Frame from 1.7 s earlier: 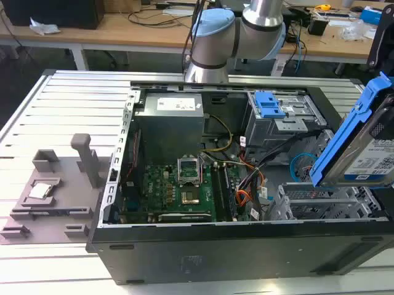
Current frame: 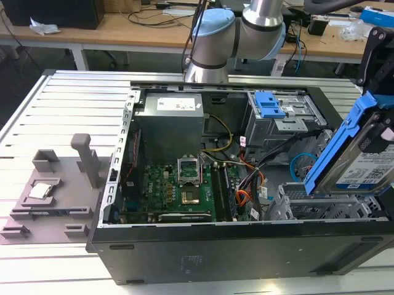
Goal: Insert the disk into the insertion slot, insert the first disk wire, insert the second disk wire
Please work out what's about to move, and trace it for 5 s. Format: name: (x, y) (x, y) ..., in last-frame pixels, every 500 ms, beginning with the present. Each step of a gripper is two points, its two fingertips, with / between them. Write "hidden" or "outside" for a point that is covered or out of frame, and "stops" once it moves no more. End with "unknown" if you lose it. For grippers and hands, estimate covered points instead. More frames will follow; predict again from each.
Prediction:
hard disk in blue caddy: (371, 149) (368, 152) (366, 155) (362, 156) (359, 156) (356, 157) (351, 156) (346, 157) (343, 159) (341, 162) (338, 165)
gripper: (354, 129)/(366, 146) (352, 132)/(364, 149) (350, 135)/(361, 152) (347, 137)/(358, 153) (344, 137)/(355, 154) (341, 137)/(351, 154) (336, 135)/(346, 151) (329, 138)/(338, 153) (326, 139)/(335, 154) (324, 142)/(332, 157) (321, 146)/(329, 162)

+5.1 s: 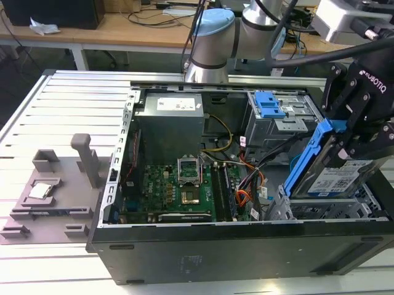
hard disk in blue caddy: (337, 165) (336, 168) (334, 170) (332, 172) (331, 175) (325, 183) (319, 192) (313, 201) (308, 208) stops
gripper: (320, 147)/(329, 162) (319, 149)/(327, 164) (318, 151)/(326, 166) (316, 153)/(324, 168) (314, 157)/(321, 172) (313, 158)/(320, 173) (312, 156)/(321, 175) (313, 158)/(320, 174) (316, 165)/(317, 167) (316, 166)/(316, 166) (322, 166)/(322, 166)

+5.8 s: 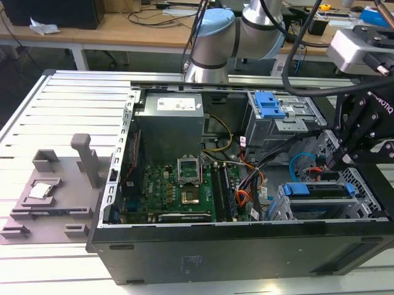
gripper: (333, 165)/(333, 165) (332, 167)/(332, 168) (330, 169)/(330, 170) (330, 169)/(331, 170) (330, 169)/(331, 170) (330, 169)/(331, 170) (327, 163)/(334, 177) (325, 161)/(334, 179) (321, 162)/(330, 179) (320, 164)/(328, 181) (320, 165)/(328, 181)

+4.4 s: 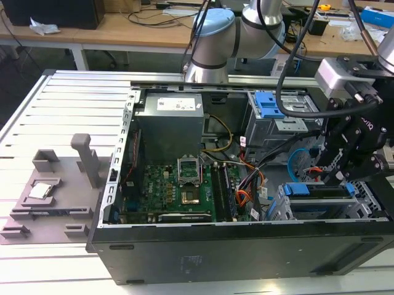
gripper: (320, 164)/(328, 181) (320, 165)/(328, 181) (322, 170)/(325, 176) (323, 172)/(325, 175) (326, 172)/(327, 175) (330, 174)/(332, 178) (332, 178)/(334, 181) (334, 181)/(336, 185) (333, 183)/(335, 187) (331, 183)/(333, 186) (328, 178)/(329, 181)

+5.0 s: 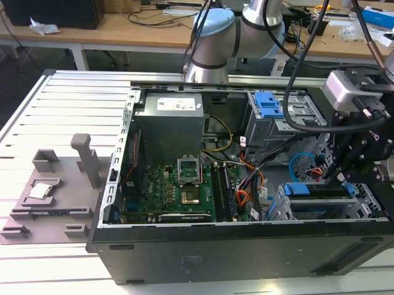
gripper: (328, 178)/(329, 181) (327, 179)/(329, 183) (327, 180)/(329, 183) (327, 181)/(329, 184) (327, 181)/(328, 184) (326, 179)/(329, 186) (331, 172)/(335, 179) (337, 164)/(341, 171) (340, 166)/(340, 166) stops

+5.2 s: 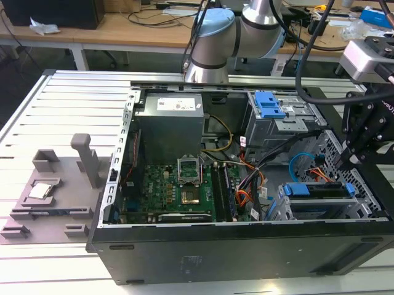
gripper: (340, 165)/(341, 165) (340, 165)/(341, 165) (339, 161)/(343, 168) (337, 157)/(345, 171) (334, 153)/(341, 167) (334, 151)/(342, 165) (323, 147)/(330, 160) (318, 149)/(325, 162) (312, 151)/(320, 164) (311, 153)/(318, 166) (311, 154)/(317, 164)

